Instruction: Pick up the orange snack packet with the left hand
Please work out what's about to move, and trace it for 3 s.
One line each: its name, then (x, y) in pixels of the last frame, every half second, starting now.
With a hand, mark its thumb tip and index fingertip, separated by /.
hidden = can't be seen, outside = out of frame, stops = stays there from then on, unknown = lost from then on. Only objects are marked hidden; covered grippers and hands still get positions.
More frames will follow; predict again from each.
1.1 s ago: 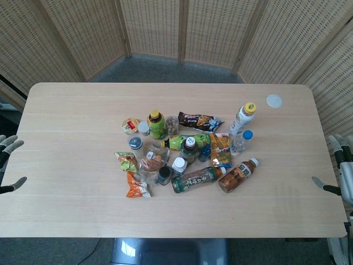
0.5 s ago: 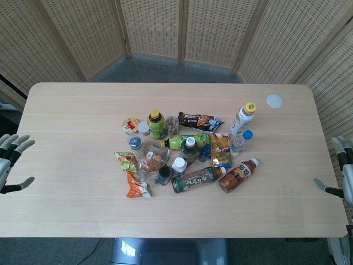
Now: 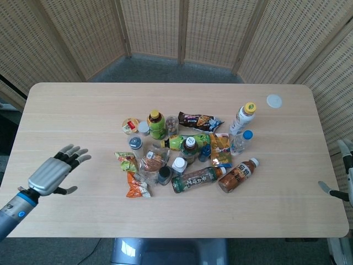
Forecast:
orange snack packet: (137, 186) (137, 186) (137, 187) (136, 192) (129, 192) (116, 173) (97, 137)
left robot hand: (76, 188)/(90, 157) (105, 202)/(123, 176) (119, 203)/(137, 179) (125, 202)/(136, 186) (122, 195)/(124, 188) (109, 176)/(110, 168) (90, 144)/(88, 135)
right robot hand: (319, 182)/(339, 141) (328, 185)/(351, 145) (334, 187)/(352, 149) (338, 189)/(352, 151) (338, 188)/(352, 151) (332, 187)/(352, 148) (327, 185)/(351, 145)

